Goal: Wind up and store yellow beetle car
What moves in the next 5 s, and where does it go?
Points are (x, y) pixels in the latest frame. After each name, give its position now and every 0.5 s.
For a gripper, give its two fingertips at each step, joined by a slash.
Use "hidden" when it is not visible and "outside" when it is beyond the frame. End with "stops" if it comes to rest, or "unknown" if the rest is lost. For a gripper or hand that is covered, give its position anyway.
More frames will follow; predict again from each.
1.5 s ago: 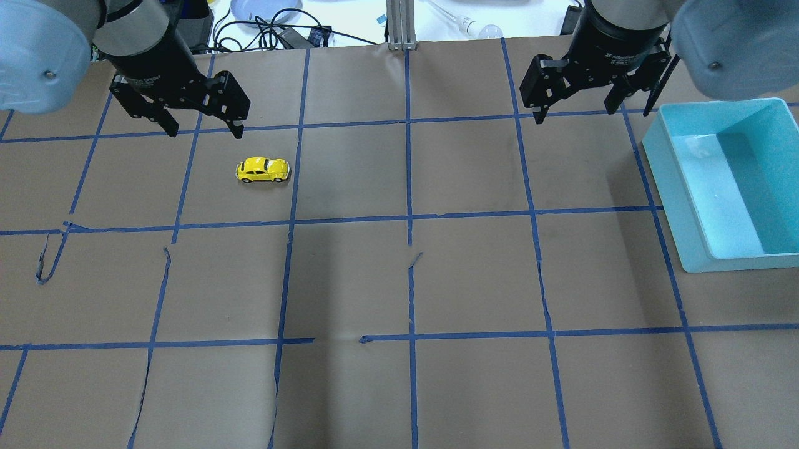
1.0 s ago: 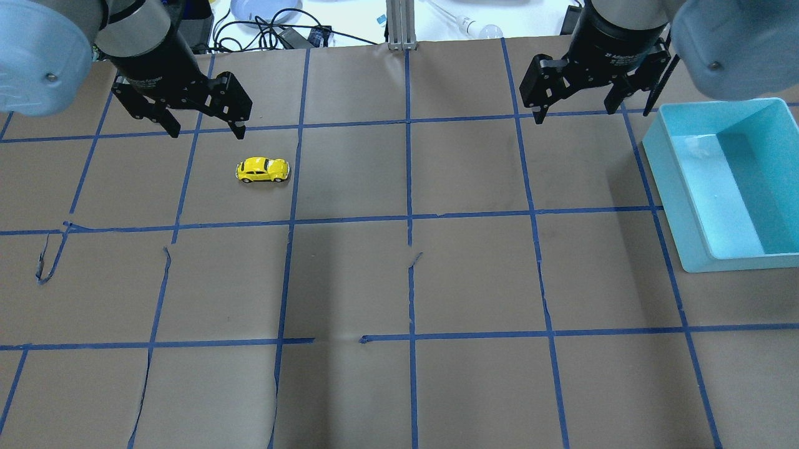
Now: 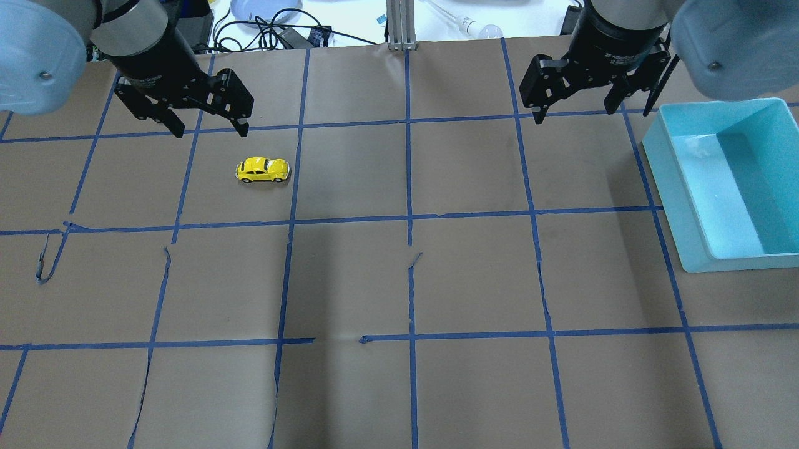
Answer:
robot's left gripper: (185, 134)/(244, 132) (180, 134)/(238, 131) (175, 135)/(234, 131) (180, 138)/(237, 134) (180, 141)/(237, 137) (178, 142)/(236, 136) (184, 144)/(242, 138) (188, 150)/(246, 145) (189, 152)/(245, 137) (203, 157)/(249, 129) (209, 165)/(245, 132)

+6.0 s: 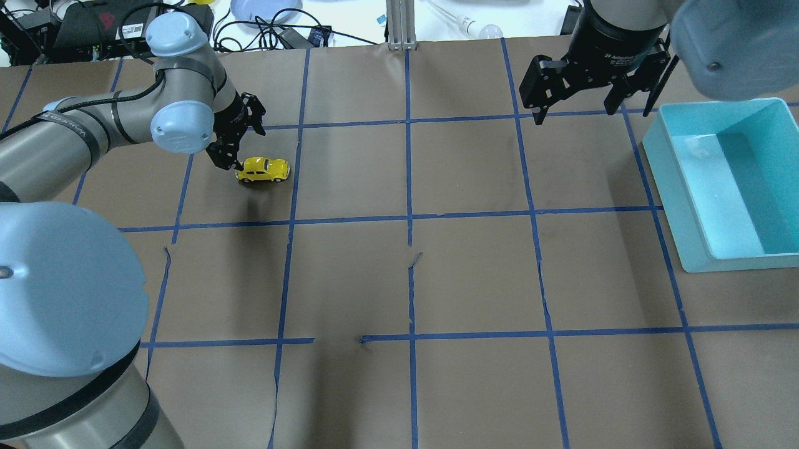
yellow beetle toy car: (263, 170) (263, 170) (263, 170) (265, 170) (265, 175) (266, 180) (261, 181) (250, 181) (240, 181) stops
robot's left gripper: (242, 168)/(261, 135) (246, 174)/(264, 142) (250, 179)/(264, 147) (256, 176)/(263, 159) (254, 180)/(261, 164) (257, 187)/(264, 172) (252, 189)/(259, 174) (241, 189)/(248, 173) (232, 189)/(239, 173) (224, 190)/(231, 175) (220, 188)/(226, 173)

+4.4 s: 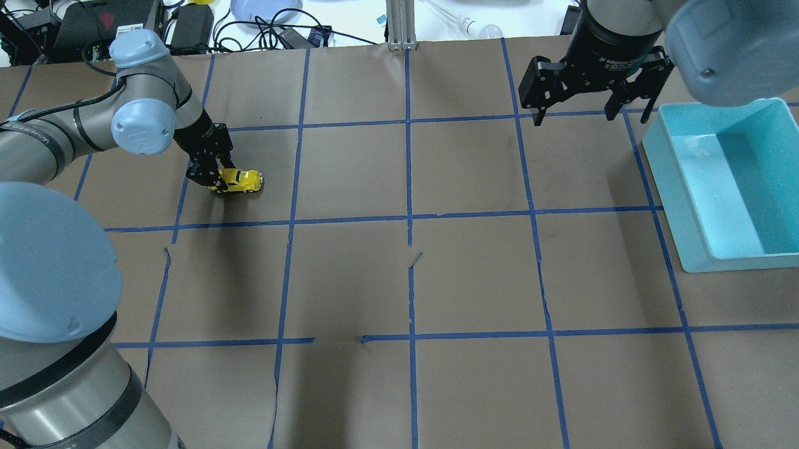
yellow beetle toy car: (236, 181) (230, 181) (264, 179) (302, 178) (366, 175) (477, 172) (509, 171) stops
robot's left gripper: (227, 190)/(234, 174) (220, 190)/(227, 174) (216, 181)/(225, 152) (209, 176)/(222, 141) (185, 155)/(216, 122) (181, 123)/(234, 104) (187, 127)/(248, 117) (180, 110)/(240, 107) (196, 120)/(255, 117) (183, 131)/(244, 130) (183, 137)/(244, 137)
robot's right gripper: (539, 120)/(606, 115) (539, 120)/(606, 115) (539, 120)/(606, 115) (539, 120)/(606, 116) (540, 120)/(606, 116) (540, 120)/(607, 116) (541, 122)/(608, 117) (543, 119)/(610, 114) (531, 117)/(590, 109) (520, 144)/(558, 115) (518, 174)/(528, 136)

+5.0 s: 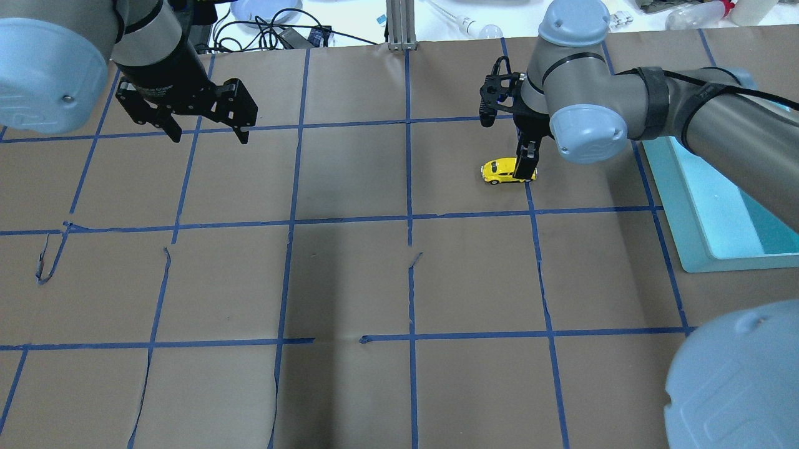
yellow beetle toy car: (509, 171) (509, 171) (509, 171) (509, 171) (512, 164) (563, 161) (640, 161) (718, 161) (744, 181) (739, 198) (735, 202)
robot's left gripper: (183, 138)/(244, 138) (181, 142)/(242, 142) (177, 143)/(239, 144) (177, 143)/(239, 145) (175, 147)/(238, 149) (176, 152)/(238, 153) (165, 159)/(228, 162) (165, 160)/(228, 163) (166, 161)/(229, 164) (168, 157)/(230, 159) (176, 155)/(238, 153)
robot's right gripper: (519, 175)/(526, 136) (521, 180)/(513, 142) (517, 181)/(508, 145) (512, 184)/(506, 150) (510, 177)/(507, 159) (535, 147)/(532, 128) (641, 127)/(637, 107) (745, 153)/(735, 133) (756, 195)/(744, 176) (745, 210)/(734, 192) (760, 199)/(744, 161)

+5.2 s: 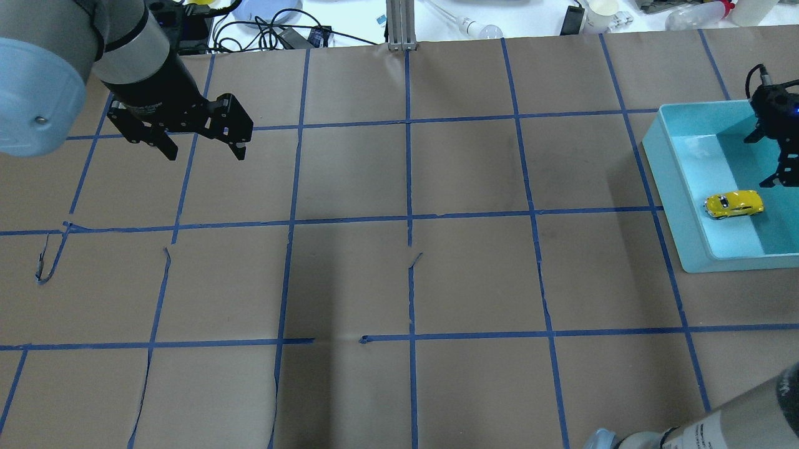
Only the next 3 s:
robot's right gripper: (767, 184)/(753, 142) (778, 136)/(776, 89) (709, 112)/(727, 65) (580, 118)/(623, 81) (526, 124)/(587, 101) (534, 118)/(601, 102) (551, 113)/(620, 101)

